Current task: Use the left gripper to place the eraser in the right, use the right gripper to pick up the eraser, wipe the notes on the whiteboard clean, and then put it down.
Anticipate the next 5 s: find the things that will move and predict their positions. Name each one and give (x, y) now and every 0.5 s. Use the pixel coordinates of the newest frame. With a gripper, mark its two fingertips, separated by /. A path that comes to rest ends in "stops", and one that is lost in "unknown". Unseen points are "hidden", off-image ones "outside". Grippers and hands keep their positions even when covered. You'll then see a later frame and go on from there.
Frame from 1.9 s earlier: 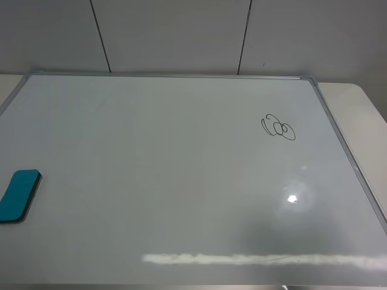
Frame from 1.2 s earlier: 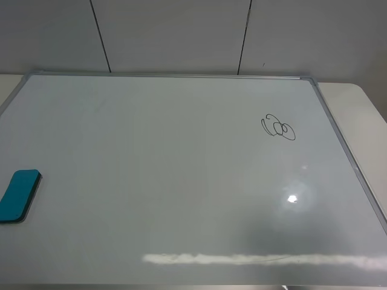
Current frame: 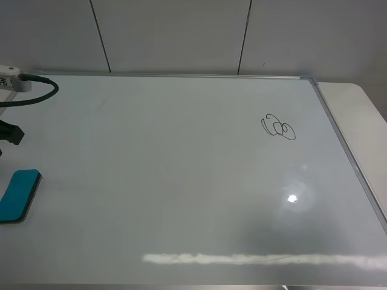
teal whiteboard eraser: (18, 196) (18, 196) (18, 196) (18, 196) (28, 193) (92, 183) (159, 179) (207, 173) (213, 171) (219, 170) (219, 170)
left gripper: (0, 156)/(1, 155) (2, 173)/(5, 172) (5, 190)/(10, 188) (12, 197)/(17, 196) (22, 194)/(27, 193) (85, 182)/(90, 181) (153, 178)/(158, 177) (202, 170)/(208, 171) (210, 167)/(216, 167) (217, 160)/(223, 161) (195, 88)/(201, 89)

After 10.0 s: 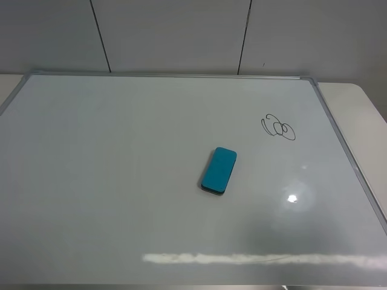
right gripper: outside outside (379, 167)/(386, 208) (339, 116)/(384, 155) (319, 92)/(367, 127) (319, 93)/(373, 123) (296, 114)/(352, 140) (252, 122)/(305, 149) (219, 127)/(274, 146) (204, 134)/(262, 145) (202, 139)/(260, 149)

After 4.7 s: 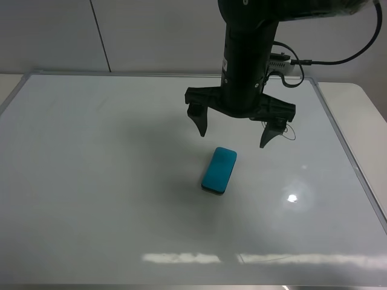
right gripper: (203, 137)/(261, 147) (202, 141)/(259, 150) (202, 145)/(257, 153) (192, 145)/(246, 155) (186, 154)/(239, 165) (186, 163)/(239, 172) (185, 161)/(238, 170) (185, 160)/(237, 169) (187, 163)/(237, 174) (183, 170)/(232, 184) (186, 172)/(233, 184)

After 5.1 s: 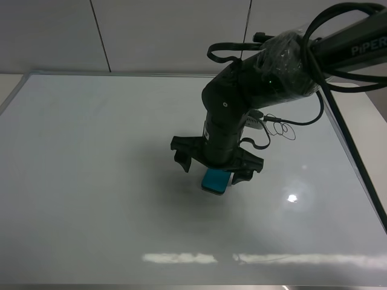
teal whiteboard eraser: (219, 170) (216, 168) (234, 148) (258, 135) (261, 127) (255, 129) (269, 133) (304, 130) (283, 126) (245, 124) (238, 122)
right gripper: (187, 172)/(233, 184) (201, 174)/(225, 180) (220, 150)/(245, 155) (248, 138)/(271, 139) (253, 131)/(275, 130) (248, 133)/(269, 132) (262, 138)/(284, 137) (298, 135)/(319, 135) (277, 130)/(298, 130) (238, 128)/(259, 129) (230, 126)/(250, 127)

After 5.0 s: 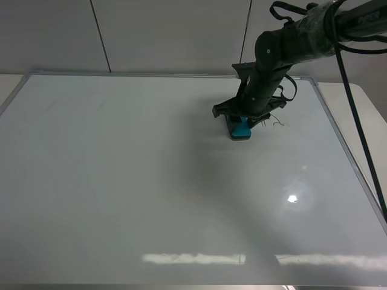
teal whiteboard eraser: (238, 122) (262, 119) (285, 119) (278, 124) (236, 131) (245, 127) (255, 121) (264, 114) (249, 112) (266, 113) (282, 108)
right gripper: (230, 126)/(250, 127) (255, 123)/(275, 124) (279, 123)/(298, 123) (273, 130)/(292, 126) (232, 138)/(251, 132) (239, 132)/(259, 132) (248, 125)/(268, 125) (257, 118)/(277, 118) (241, 116)/(261, 117) (258, 117)/(278, 119) (275, 112)/(296, 112)

